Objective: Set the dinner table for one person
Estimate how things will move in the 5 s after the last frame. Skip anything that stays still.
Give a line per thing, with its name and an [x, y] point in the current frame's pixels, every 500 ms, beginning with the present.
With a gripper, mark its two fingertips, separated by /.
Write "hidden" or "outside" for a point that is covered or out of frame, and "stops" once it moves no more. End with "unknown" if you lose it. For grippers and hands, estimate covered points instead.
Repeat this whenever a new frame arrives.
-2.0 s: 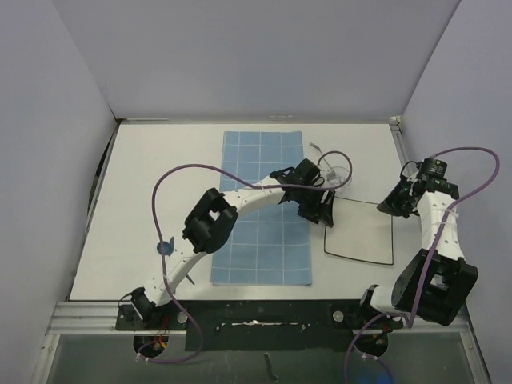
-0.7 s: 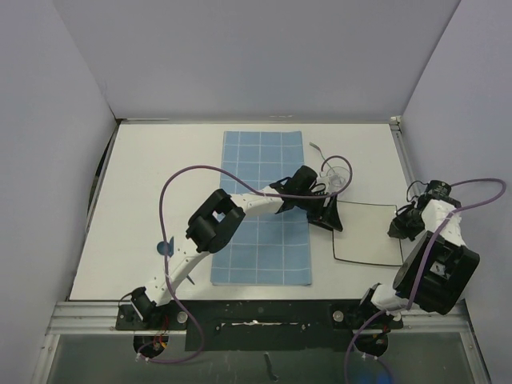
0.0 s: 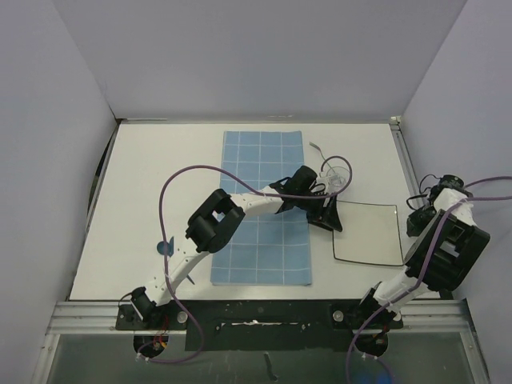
square white plate: [367, 234] [367, 234] [362, 232] [360, 231] [358, 230] [358, 230] [360, 230] [359, 230] [359, 230] [355, 228] [351, 227]
robot's left gripper: [331, 230]/[341, 231] [330, 230]/[339, 231] [328, 231]/[337, 230] [323, 227]/[335, 228] [323, 228]/[336, 229] [324, 228]/[337, 230] [326, 232]/[328, 233] [323, 234]/[326, 234] [322, 234]/[325, 234] [321, 234]/[323, 235] [316, 234]/[319, 235]
robot's right gripper: [409, 235]/[411, 236] [407, 239]/[409, 240] [397, 232]/[399, 234] [392, 228]/[394, 229] [392, 227]/[394, 228] [391, 224]/[393, 225] [389, 216]/[391, 217] [381, 207]/[383, 208] [368, 201]/[383, 212] [365, 202]/[376, 212] [369, 204]/[370, 205]

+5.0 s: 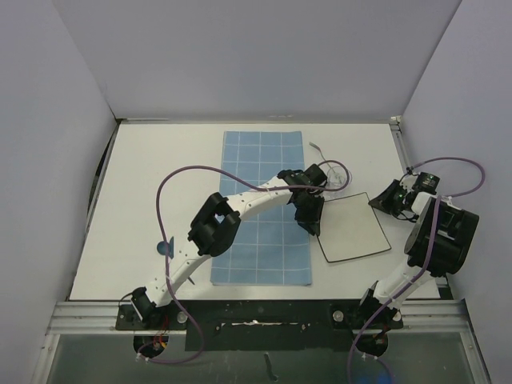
square white plate: [351, 227] [349, 228] [341, 233] [334, 231] [333, 228] [331, 227] [326, 225] [317, 223] [310, 222] stops
blue checked placemat: [262, 208] [262, 208] [260, 208] [259, 208] [258, 207] [258, 207] [258, 207] [252, 206] [247, 205] stops
robot's left gripper: [316, 234]/[319, 235] [315, 234]/[318, 234] [309, 226]/[312, 226] [307, 214]/[309, 214] [309, 209]/[312, 210] [308, 209]/[311, 210] [299, 209]/[301, 210] [335, 223]/[336, 223] [319, 225]/[320, 225] [299, 231]/[318, 243] [293, 247]/[312, 260]
robot's right gripper: [369, 204]/[370, 205] [362, 202]/[369, 209] [365, 221]/[373, 229] [365, 230]/[368, 233] [365, 229]/[368, 233] [364, 228]/[367, 231] [356, 219]/[360, 223] [343, 218]/[345, 221] [343, 218]/[345, 220] [343, 216]/[345, 219] [343, 213]/[345, 216]

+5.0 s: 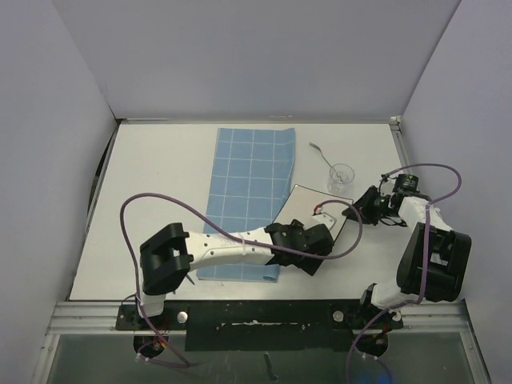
square white plate: [310, 222] [310, 222] [310, 222] [309, 218] [307, 212] [307, 209] [307, 206] [305, 203] [303, 201] [297, 196] [283, 185]
robot's left gripper: [293, 249]/[312, 263] [298, 245]/[313, 257] [299, 239]/[311, 254] [296, 240]/[298, 244] [295, 235]/[296, 236] [296, 231]/[297, 233] [299, 228]/[300, 230] [298, 226]/[299, 228] [297, 225]/[298, 227] [291, 210]/[297, 220] [275, 199]/[282, 205]
robot's right gripper: [344, 213]/[345, 216] [344, 213]/[345, 215] [344, 212]/[346, 215] [342, 210]/[344, 212] [340, 202]/[349, 214] [336, 205]/[345, 219] [311, 206]/[323, 219] [310, 208]/[313, 210] [310, 207]/[313, 210] [307, 204]/[309, 207] [295, 190]/[298, 194]

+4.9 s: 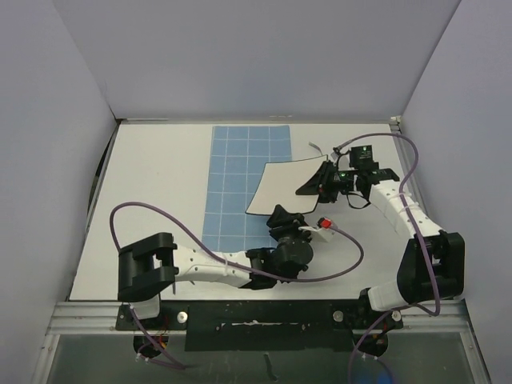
square white plate: [286, 186] [262, 178] [267, 187] [270, 191] [266, 183] [254, 180] [243, 189] [239, 188] [244, 190] [249, 192] [249, 193]
robot's left gripper: [279, 203]/[286, 209] [253, 193]/[265, 200] [235, 151]/[255, 153] [239, 154]/[255, 157] [237, 160]/[251, 162] [231, 161]/[245, 162] [227, 161]/[240, 162] [226, 162]/[239, 163] [230, 164]/[242, 165] [234, 166]/[245, 168] [235, 166]/[245, 168]
robot's right gripper: [298, 193]/[301, 196] [277, 185]/[281, 189] [282, 204]/[286, 207] [278, 198]/[281, 200] [275, 190]/[278, 193] [264, 183]/[267, 186] [254, 194]/[256, 197] [249, 191]/[251, 194] [253, 194]/[254, 196] [258, 196]/[259, 198] [256, 192]/[259, 200]

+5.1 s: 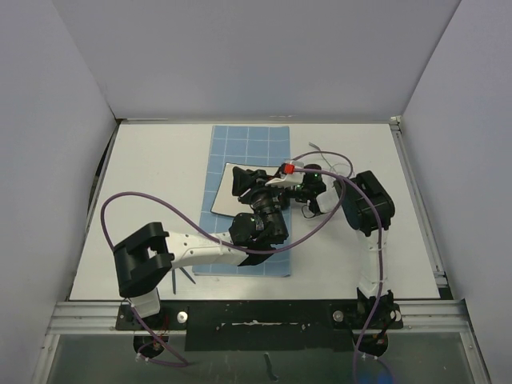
square white plate: [249, 193] [250, 185] [248, 182] [246, 185] [244, 187] [244, 191] [246, 192] [244, 192] [241, 193] [238, 194] [236, 197]
robot's left gripper: [235, 166]/[245, 168] [237, 165]/[247, 166] [231, 162]/[241, 163] [229, 161]/[239, 163] [225, 162]/[236, 163] [225, 164]/[235, 165] [224, 164]/[234, 165] [224, 164]/[234, 165] [223, 164]/[233, 165] [217, 165]/[227, 167] [217, 165]/[227, 167]
robot's right gripper: [255, 192]/[260, 200] [254, 175]/[261, 182] [257, 184]/[264, 190] [257, 188]/[260, 189] [253, 189]/[257, 190] [259, 201]/[265, 203] [262, 198]/[271, 200] [267, 203]/[276, 204] [265, 200]/[275, 201] [261, 201]/[268, 202] [258, 207]/[265, 208]

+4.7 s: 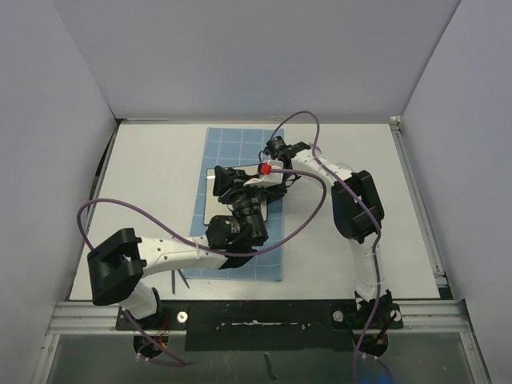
robot's left gripper: [217, 165]/[227, 167] [217, 165]/[227, 167] [217, 165]/[227, 166] [218, 165]/[227, 166] [219, 165]/[229, 166] [219, 165]/[228, 166] [219, 165]/[228, 167] [219, 166]/[228, 167] [218, 165]/[227, 167] [230, 164]/[238, 166] [232, 163]/[239, 165]
robot's right gripper: [258, 203]/[265, 204] [258, 209]/[265, 210] [258, 209]/[265, 211] [257, 207]/[265, 209] [254, 209]/[266, 210] [259, 210]/[271, 211] [264, 198]/[267, 198] [257, 205]/[259, 206] [262, 205]/[264, 206] [275, 205]/[277, 206] [276, 206]/[278, 206]

